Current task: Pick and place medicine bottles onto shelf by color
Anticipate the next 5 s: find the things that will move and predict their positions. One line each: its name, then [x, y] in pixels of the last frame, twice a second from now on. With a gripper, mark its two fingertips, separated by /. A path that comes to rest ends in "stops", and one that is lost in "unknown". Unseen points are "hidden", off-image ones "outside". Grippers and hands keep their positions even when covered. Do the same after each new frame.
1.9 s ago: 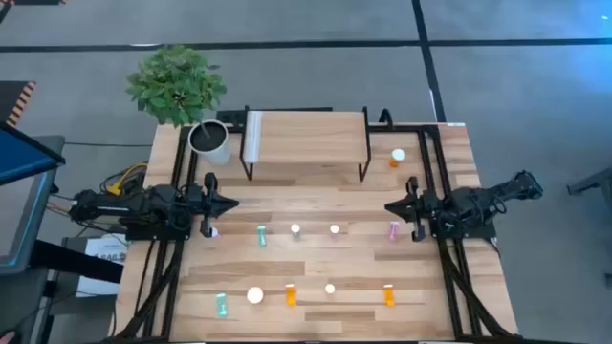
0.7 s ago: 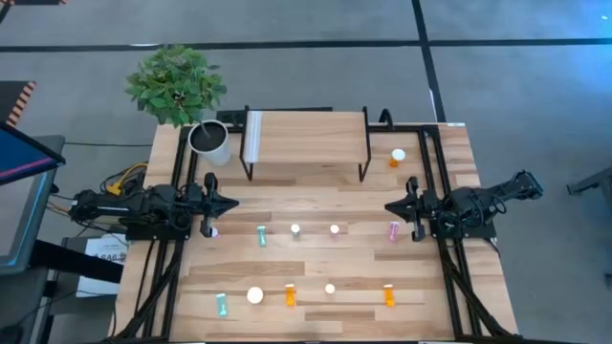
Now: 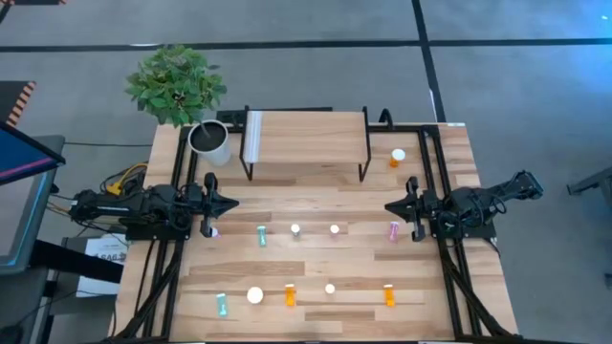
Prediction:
robot's right gripper: [385, 209]/[385, 206] [385, 209]/[385, 206] [385, 209]/[385, 206] [385, 209]/[385, 206] [385, 209]/[385, 206] [385, 209]/[385, 206] [385, 209]/[385, 206] [385, 208]/[385, 206] [385, 208]/[385, 205] [386, 205]/[386, 202] [395, 193]/[395, 191]

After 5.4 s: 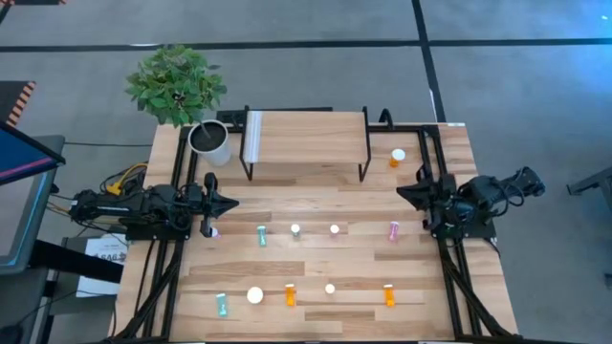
robot's right gripper: [397, 191]/[397, 188] [389, 190]/[389, 187] [389, 188]/[389, 185] [392, 184]/[392, 181] [388, 179]/[388, 176] [380, 186]/[380, 183] [377, 202]/[377, 199] [366, 213]/[368, 205] [346, 224]/[350, 212] [336, 235]/[340, 220] [329, 239]/[334, 223]

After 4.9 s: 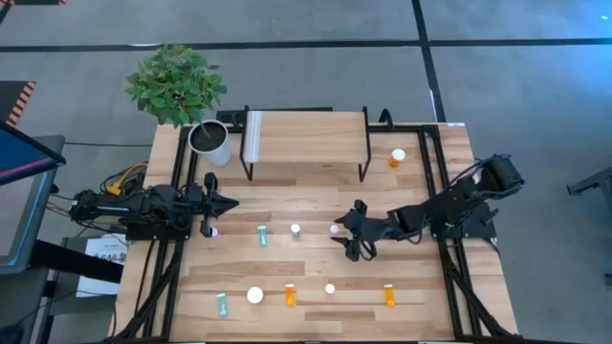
pink medicine bottle with white cap: [334, 231] [334, 231] [334, 231] [334, 231] [334, 207] [339, 154] [346, 124] stops
robot's right gripper: [330, 239]/[334, 222] [329, 239]/[333, 224] [329, 237]/[332, 226] [330, 235]/[332, 227] [328, 214]/[331, 206] [334, 146]/[340, 139] [343, 119]/[350, 115] [342, 119]/[349, 115] [342, 120]/[350, 114] [343, 124]/[352, 116] [351, 129]/[360, 121]

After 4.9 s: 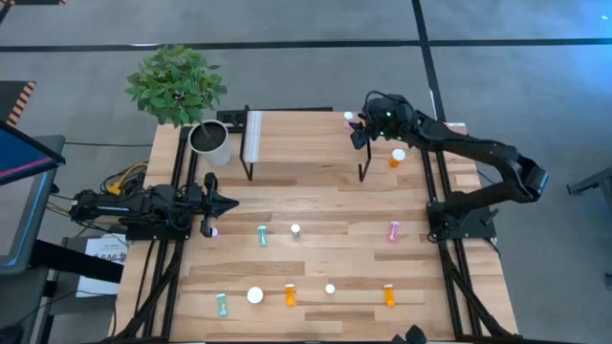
robot's right gripper: [349, 126]/[358, 118] [348, 156]/[355, 146] [340, 212]/[341, 196] [340, 260]/[338, 242] [341, 254]/[341, 238] [340, 254]/[339, 238] [338, 250]/[338, 234] [335, 243]/[336, 228] [335, 242]/[336, 227] [334, 241]/[336, 226] [333, 236]/[334, 221]

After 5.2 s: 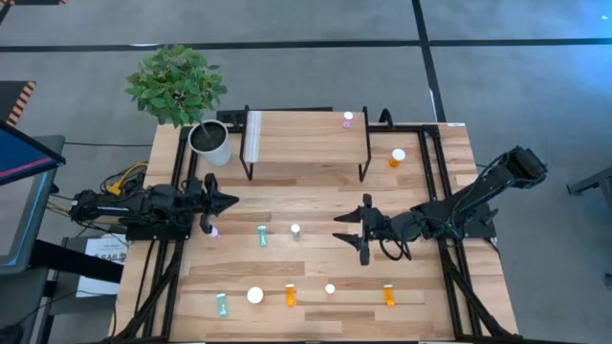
robot's left gripper: [239, 199]/[239, 199] [235, 194]/[235, 194] [244, 200]/[244, 200] [248, 200]/[248, 200] [255, 209]/[255, 216] [255, 214]/[255, 223] [255, 214]/[254, 226] [253, 221]/[254, 234] [230, 217]/[232, 229] [215, 219]/[219, 234] [211, 220]/[216, 235]

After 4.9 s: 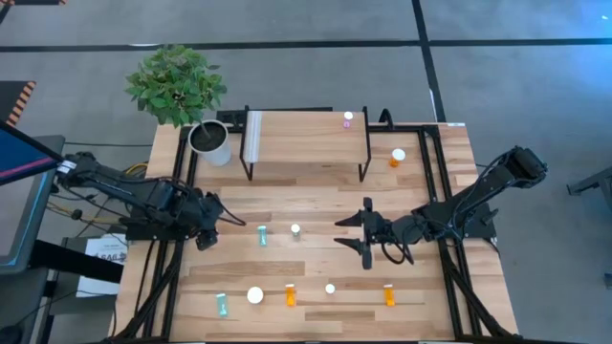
pink medicine bottle with white cap: hidden [214, 233] [214, 233] [216, 233] [230, 229] [255, 221] [277, 218] [286, 222] stops
robot's left gripper: [211, 218]/[217, 233] [210, 224]/[216, 239] [210, 225]/[216, 238] [213, 230]/[215, 235] [231, 227]/[232, 233] [258, 211]/[258, 218] [283, 216]/[282, 224] [286, 216]/[285, 224] [287, 217]/[285, 225] [288, 211]/[286, 224] [281, 200]/[278, 221]
robot's right gripper: [334, 240]/[336, 225] [334, 240]/[336, 225] [334, 240]/[336, 225] [334, 240]/[336, 225] [333, 238]/[335, 223] [326, 230]/[327, 214] [300, 229]/[302, 213] [286, 233]/[288, 218] stops

